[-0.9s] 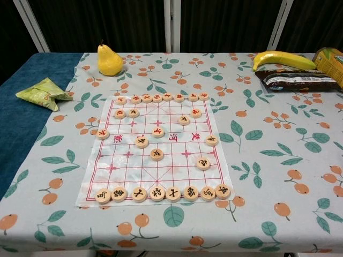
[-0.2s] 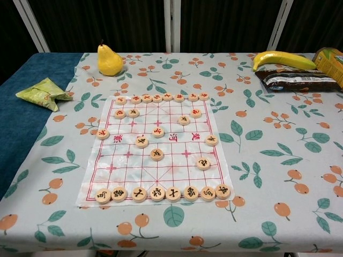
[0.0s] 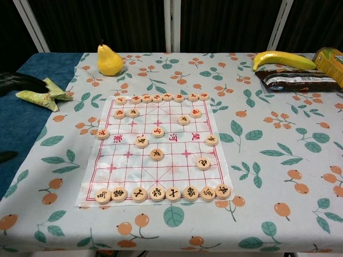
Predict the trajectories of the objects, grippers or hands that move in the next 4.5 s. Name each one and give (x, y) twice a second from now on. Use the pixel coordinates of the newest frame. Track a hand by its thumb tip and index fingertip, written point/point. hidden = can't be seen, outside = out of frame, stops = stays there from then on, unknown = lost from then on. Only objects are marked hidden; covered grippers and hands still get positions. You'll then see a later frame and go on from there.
round wooden xiangqi piece with black character: (156, 155) (156, 155) (156, 155) (156, 155) (156, 155) (154, 156) (155, 149) (157, 143) stops
five-fingered robot hand: (16, 154)/(48, 90) (123, 167)/(160, 123) (139, 169)/(169, 135) (145, 168)/(168, 141) (148, 166)/(164, 148) (150, 163)/(159, 150) (151, 156)/(159, 143) (153, 150)/(161, 138) (155, 147)/(164, 135) (151, 139)/(164, 122)

